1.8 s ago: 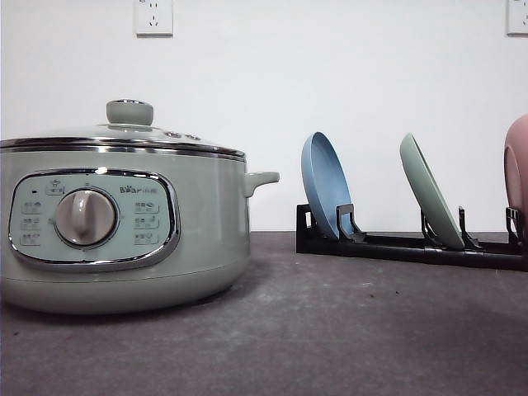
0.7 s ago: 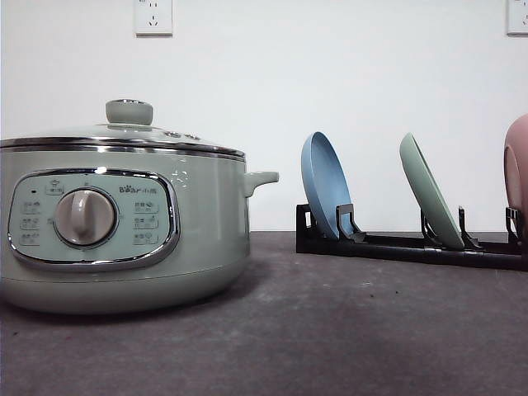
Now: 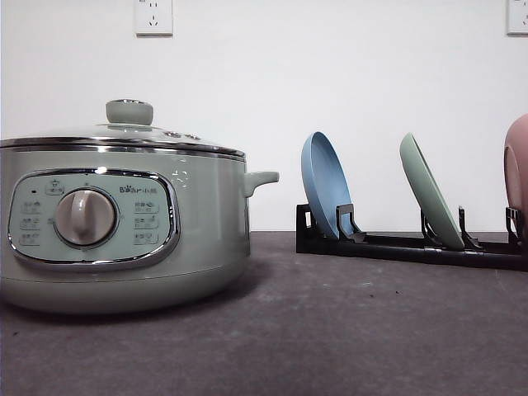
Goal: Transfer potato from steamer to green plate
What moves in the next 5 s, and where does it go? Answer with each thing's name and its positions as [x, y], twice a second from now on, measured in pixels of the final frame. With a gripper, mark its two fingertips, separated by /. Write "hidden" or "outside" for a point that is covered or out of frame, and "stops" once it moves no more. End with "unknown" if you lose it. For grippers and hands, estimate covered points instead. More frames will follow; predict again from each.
green plate: [432, 191] [432, 191] [432, 191] [432, 191] [432, 191] [432, 191] [430, 154] [422, 72] [452, 36] [439, 130] [428, 224]
robot's left gripper: [14, 27]/[32, 6] [3, 40]/outside stops
robot's right gripper: outside outside outside [400, 26]/[435, 45] [383, 115]/[415, 129] [393, 146]/[401, 150] [394, 146]/[394, 146] [386, 21]/[386, 21] outside [373, 63]/[373, 63] [379, 208]/[380, 207]

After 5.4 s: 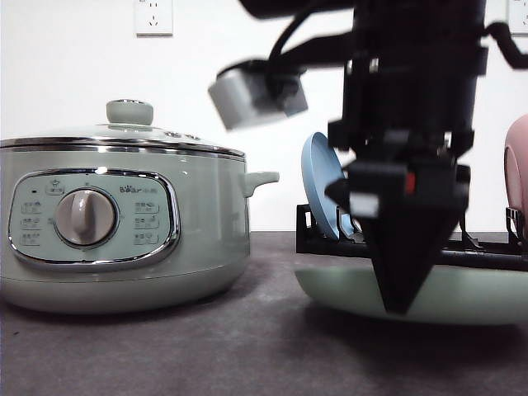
green plate: [425, 295] [419, 324] stops
robot's left gripper: [3, 40]/outside [3, 40]/outside [3, 40]/outside [3, 40]/outside [4, 38]/outside outside [126, 80]/[168, 64] [145, 139]/[184, 128] [150, 148]/[183, 139] [162, 147]/[172, 144] [167, 144]/[167, 144]
robot's right gripper: [383, 312]/[384, 312] [353, 365]/[373, 334] [282, 154]/[311, 152] outside/[262, 15] outside/[270, 17] outside/[273, 21] outside/[273, 22] outside/[273, 22] outside/[277, 27] outside/[277, 27] outside/[280, 29]

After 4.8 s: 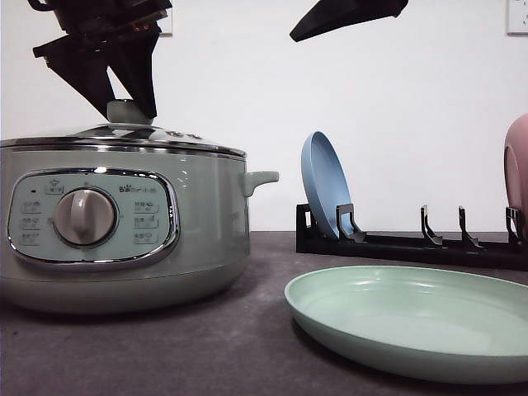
glass steamer lid with knob: [124, 134] [112, 116] [60, 67] [20, 71] [16, 73] [12, 75] stops
robot's left gripper: [167, 144]/[167, 144] [163, 126]/[164, 126] [76, 58]/[76, 58] outside outside outside outside outside outside outside outside
robot's right gripper: outside/[279, 29] outside/[280, 29] outside/[280, 29] outside/[280, 29] outside/[263, 26] [141, 23]/[176, 53] [103, 151]/[144, 164] [95, 197]/[138, 203] [99, 228]/[134, 230] [112, 205]/[127, 206] [193, 19]/[206, 27]

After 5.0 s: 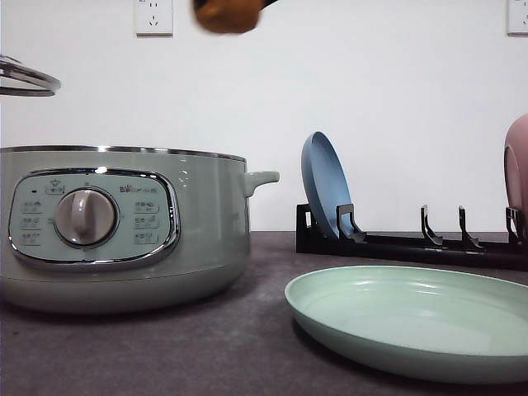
glass steamer lid with knob: [12, 77] [17, 74] [22, 70] [30, 65] [45, 55] [66, 46] [98, 82] [116, 115] [123, 130] stops
brown potato: [227, 9] [305, 88] [384, 166] [437, 245] [441, 286] [438, 294] stops
robot's left gripper: outside outside outside [10, 54]/[10, 54] [49, 50]/[49, 50] [86, 43]/[86, 43] [136, 79]/[136, 79] [157, 122]/[157, 122] [166, 140]/[166, 140] [162, 143]/[163, 142] [142, 146]/[178, 138]
robot's right gripper: [193, 19]/[206, 27] [320, 15]/[332, 22] [375, 128]/[391, 136] [401, 242]/[420, 248] [394, 293]/[431, 301] [369, 263]/[438, 280] [362, 110]/[422, 131] [380, 84]/[442, 105] stops

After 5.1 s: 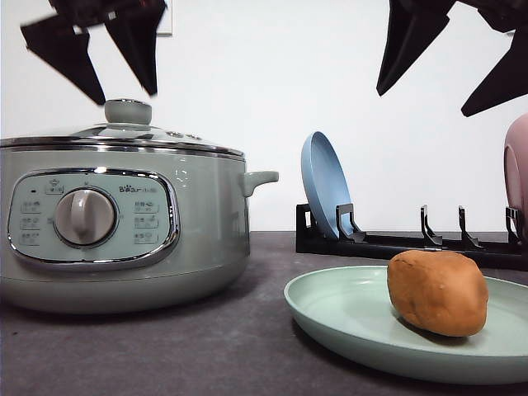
robot's left gripper: [142, 135]/[177, 127] [131, 37]/[165, 15] outside outside outside outside outside outside outside outside outside
robot's right gripper: [383, 87]/[444, 106] [367, 87]/[425, 115] [353, 82]/[406, 128] [386, 112]/[386, 112] stops

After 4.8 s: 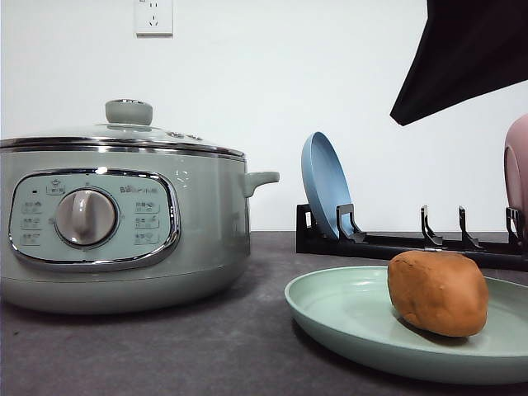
robot's right gripper: [386, 112]/[386, 112] [386, 112]/[386, 112] [396, 105]/[396, 105] outside outside outside outside stops

